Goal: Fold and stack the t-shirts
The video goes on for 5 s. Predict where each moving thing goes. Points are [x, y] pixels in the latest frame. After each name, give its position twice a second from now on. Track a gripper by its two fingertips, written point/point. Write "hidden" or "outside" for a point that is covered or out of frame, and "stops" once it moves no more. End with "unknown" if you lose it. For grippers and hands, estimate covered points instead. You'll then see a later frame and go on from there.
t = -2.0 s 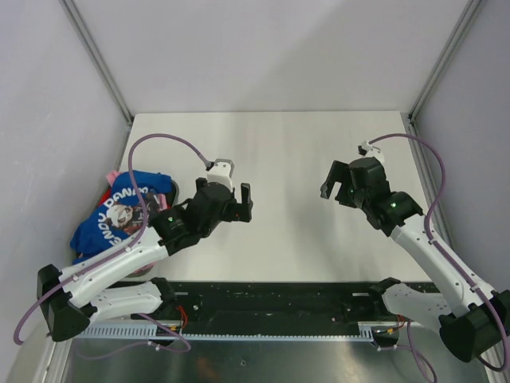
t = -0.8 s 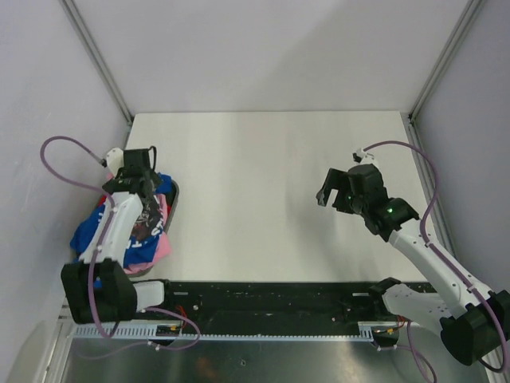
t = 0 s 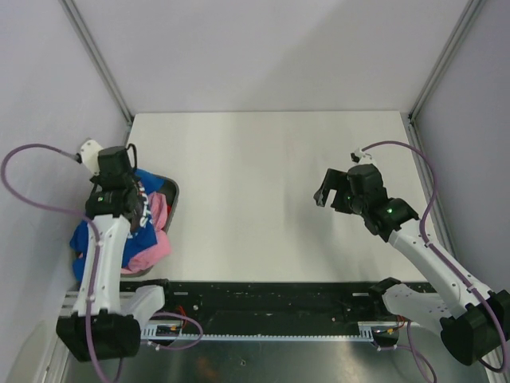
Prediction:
blue printed t-shirt: [118, 222] [171, 172] [260, 188] [278, 196] [282, 198] [282, 198] [282, 198] [284, 197] [291, 194] [313, 186] [318, 190]
robot's left gripper: [123, 179]/[123, 179] [158, 121]/[158, 121] [278, 138]/[286, 139] [251, 163]/[277, 167] [214, 204]/[238, 201] [188, 203]/[211, 192] [172, 191]/[194, 178] [169, 193]/[192, 179] [175, 193]/[196, 180] [222, 205]/[244, 199] [262, 198]/[280, 196]
robot's right gripper: [316, 196]/[341, 201] [323, 186]/[348, 191] [339, 177]/[366, 185] [332, 197]/[359, 203] [293, 211]/[318, 211] [245, 211]/[266, 206] [209, 226]/[227, 217] [221, 227]/[224, 225] [247, 191]/[247, 191] [354, 143]/[354, 143] [380, 166]/[380, 166]

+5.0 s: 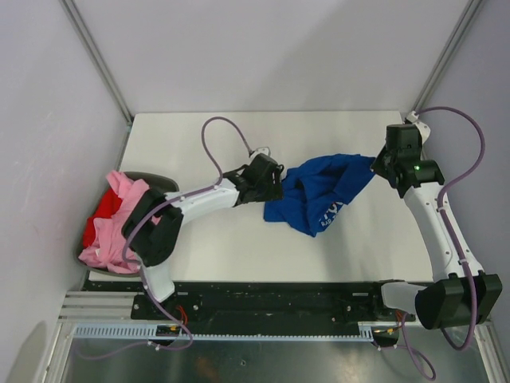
blue printed t-shirt: [318, 191] [317, 191] [313, 188] [302, 189] [289, 197] [288, 205] [288, 207] [288, 207] [289, 203] [292, 191] [287, 174]
robot's left gripper: [263, 196]/[281, 194] [265, 198]/[278, 197] [268, 190]/[268, 190] [215, 140]/[215, 140] [198, 196]/[211, 191] [209, 222]/[219, 216] [217, 225]/[225, 221] [220, 222]/[226, 219] [224, 219]/[224, 219] [206, 188]/[206, 188] [163, 133]/[163, 133]
robot's right gripper: [381, 166]/[381, 166] [380, 167]/[380, 167] [380, 166]/[380, 166] [398, 153]/[398, 153] [392, 177]/[392, 177] [372, 217]/[372, 217] [371, 214]/[371, 214] [369, 214]/[369, 214] [368, 213]/[368, 213] [379, 187]/[379, 187] [409, 137]/[409, 137]

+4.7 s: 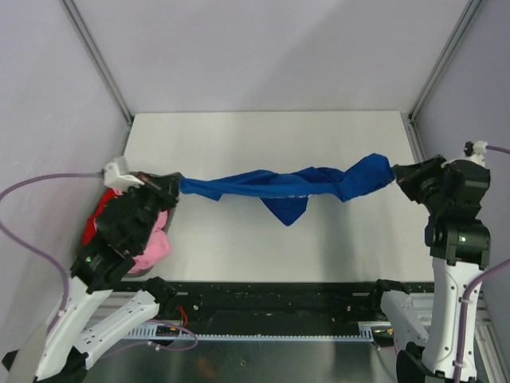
blue printed t-shirt: [293, 186] [281, 162] [300, 75] [283, 114] [279, 169] [279, 178] stops
robot's left gripper: [180, 172]/[180, 172] [173, 73]/[173, 73] [178, 2]/[178, 2] [174, 109]/[174, 109] [189, 210]/[194, 205] [197, 195]/[206, 189] [231, 204]/[242, 201] [226, 209]/[236, 205] [218, 208]/[228, 204] [214, 207]/[224, 203] [214, 208]/[223, 203]
robot's right gripper: [396, 168]/[396, 168] [408, 88]/[408, 88] outside [404, 121]/[404, 121] [358, 218]/[367, 231] [347, 215]/[356, 223] [343, 222]/[354, 228] [321, 241]/[324, 242] [364, 195]/[372, 202] [365, 194]/[373, 203] [366, 194]/[367, 195]

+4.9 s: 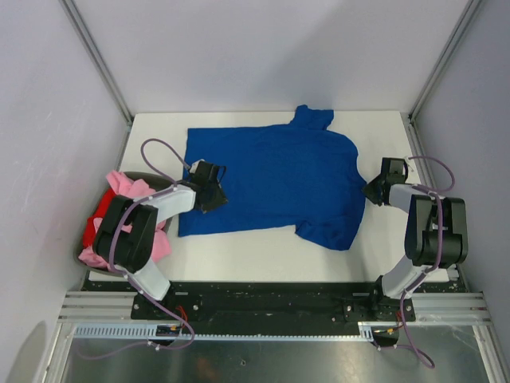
blue printed t-shirt: [278, 179] [286, 186] [290, 191] stops
robot's left gripper: [214, 207]/[223, 203] [217, 214]/[226, 210] [214, 222]/[227, 217] [210, 224]/[223, 218] [257, 224]/[268, 226] [299, 238]/[310, 244] [307, 239]/[317, 244] [311, 240]/[316, 242] [313, 241]/[313, 241] [308, 245]/[308, 245] [304, 252]/[304, 252]
robot's right gripper: [365, 192]/[367, 195] [382, 210]/[382, 210] [369, 205]/[379, 213] [337, 236]/[347, 241] [345, 249]/[353, 255] [346, 254]/[352, 260] [345, 254]/[351, 260] [343, 252]/[348, 257] [342, 248]/[349, 255] [343, 251]/[343, 252] [346, 261]/[346, 261]

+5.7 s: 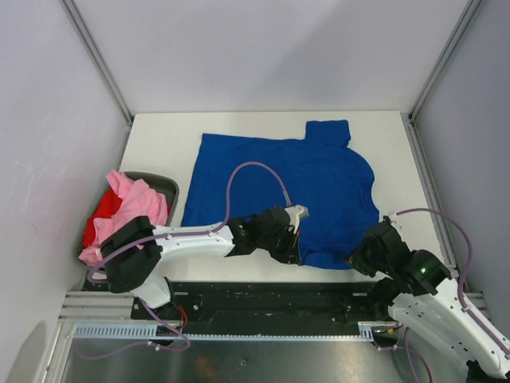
robot's left gripper: [301, 262]/[301, 262] [305, 253]/[305, 253] [302, 211]/[302, 211] [262, 210]/[273, 209] [190, 233]/[198, 226] [177, 240]/[183, 233] [177, 243]/[182, 236] [176, 246]/[181, 239] [180, 241]/[182, 238] [180, 219]/[180, 219] [177, 220]/[177, 220]
robot's right gripper: [344, 259]/[344, 259] [341, 235]/[341, 235] [336, 198]/[336, 198] [333, 198]/[333, 198] [334, 196]/[334, 196] [333, 195]/[333, 195] [333, 195]/[333, 195] [335, 194]/[335, 194] [335, 194]/[335, 194] [341, 184]/[341, 184] [343, 195]/[343, 195]

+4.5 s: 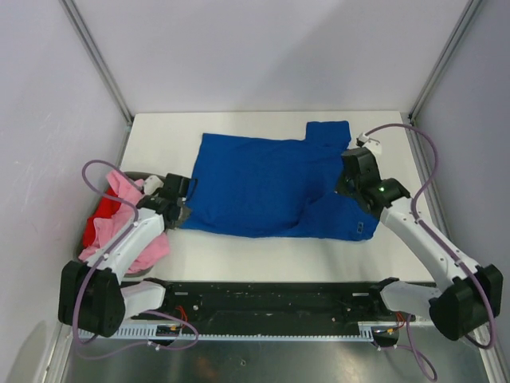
robot's left gripper: [180, 218]/[180, 218] [177, 221]/[177, 221] [177, 233]/[177, 233] [188, 201]/[188, 201] [192, 198]/[192, 198] [188, 195]/[188, 195] [188, 188]/[188, 188] [189, 188]/[189, 188] [183, 187]/[195, 181] [189, 183]/[206, 175] [201, 199]/[217, 192]
robot's right gripper: [341, 184]/[341, 184] [343, 197]/[343, 197] [352, 212]/[352, 212] [339, 185]/[339, 185] [347, 170]/[347, 170] [355, 168]/[355, 168] [360, 167]/[360, 167] [355, 166]/[355, 166] [354, 166]/[365, 169] [328, 161]/[341, 164] [317, 175]/[329, 176]

